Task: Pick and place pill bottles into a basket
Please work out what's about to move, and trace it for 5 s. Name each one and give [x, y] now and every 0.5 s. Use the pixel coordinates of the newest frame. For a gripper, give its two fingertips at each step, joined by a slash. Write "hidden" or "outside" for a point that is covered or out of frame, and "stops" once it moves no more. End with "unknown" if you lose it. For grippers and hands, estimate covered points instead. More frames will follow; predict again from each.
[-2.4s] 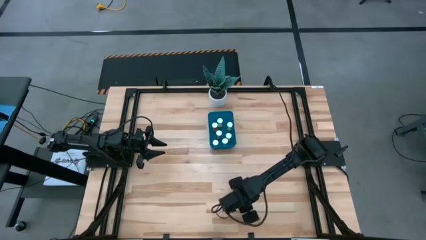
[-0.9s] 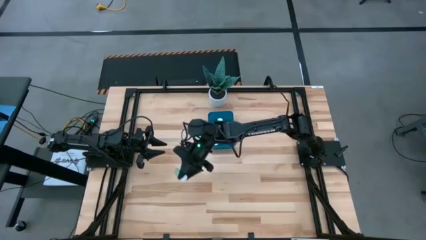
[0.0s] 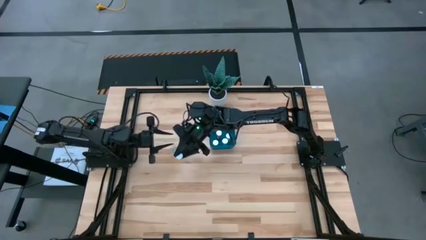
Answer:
pale green pill bottle with white cap: [177, 153] [177, 148] [178, 143] [178, 143] [178, 142] [179, 138] [180, 135] [188, 130] [207, 125] [215, 122] [215, 118]
robot's left gripper: [173, 135]/[173, 143] [178, 137]/[177, 145] [177, 137]/[177, 145] [178, 139]/[178, 144] [177, 138]/[177, 142] [177, 136]/[177, 139] [176, 130]/[177, 133] [186, 129]/[187, 132] [205, 125]/[206, 128] [215, 122]/[215, 124] [214, 118]/[214, 120]
robot's right gripper: [175, 157]/[179, 159] [175, 151]/[179, 153] [176, 146]/[180, 148] [177, 145]/[180, 148] [176, 146]/[179, 147] [174, 148]/[180, 151] [192, 144]/[197, 137] [229, 145]/[234, 133] [234, 149]/[242, 139] [230, 124]/[240, 117] [223, 124]/[233, 116]

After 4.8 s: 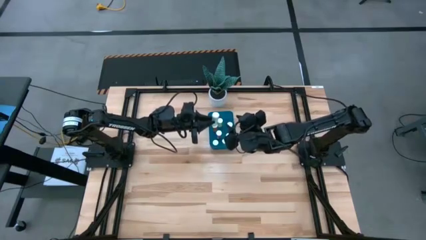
pale green pill bottle with white cap: [215, 119] [215, 118] [215, 117] [215, 117] [218, 117] [223, 117] [228, 118] [229, 117] [227, 116] stops
robot's left gripper: [214, 118]/[215, 121] [214, 117]/[215, 120] [214, 116]/[215, 119] [214, 117]/[215, 119] [214, 117]/[215, 119] [214, 119]/[215, 123] [210, 119]/[211, 125] [206, 124]/[208, 129] stops
robot's right gripper: [226, 124]/[236, 116] [220, 122]/[229, 114] [217, 118]/[226, 109] [211, 119]/[219, 110] [213, 116]/[215, 112] [214, 117]/[217, 114] [223, 117]/[226, 114] [231, 113]/[234, 111] [225, 114]/[228, 112] stops

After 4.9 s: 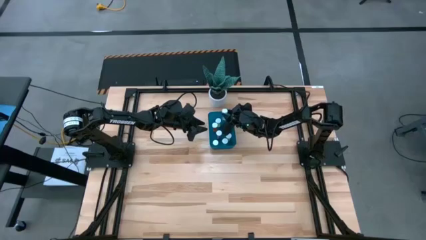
robot's left gripper: [205, 123]/[207, 129] [205, 123]/[207, 129] [207, 121]/[208, 126] [178, 119]/[178, 125] [168, 134]/[167, 141] [161, 134]/[160, 140] [162, 134]/[160, 140] [165, 135]/[164, 141] stops
robot's right gripper: [222, 113]/[225, 110] [221, 113]/[226, 109] [231, 118]/[235, 113] [255, 139]/[257, 133] [257, 132]/[259, 128] [258, 125]/[260, 121] [259, 120]/[261, 117] [257, 137]/[256, 132] [281, 129]/[279, 124] [285, 131]/[283, 126] [275, 135]/[274, 131]

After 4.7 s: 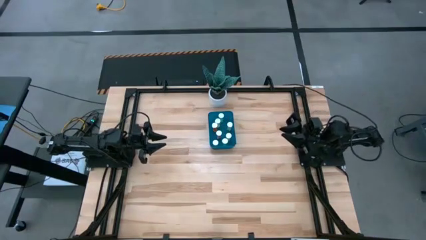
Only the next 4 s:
robot's right gripper: [282, 134]/[280, 129] [273, 134]/[272, 130] [266, 137]/[266, 133] [266, 133]/[266, 130] stops

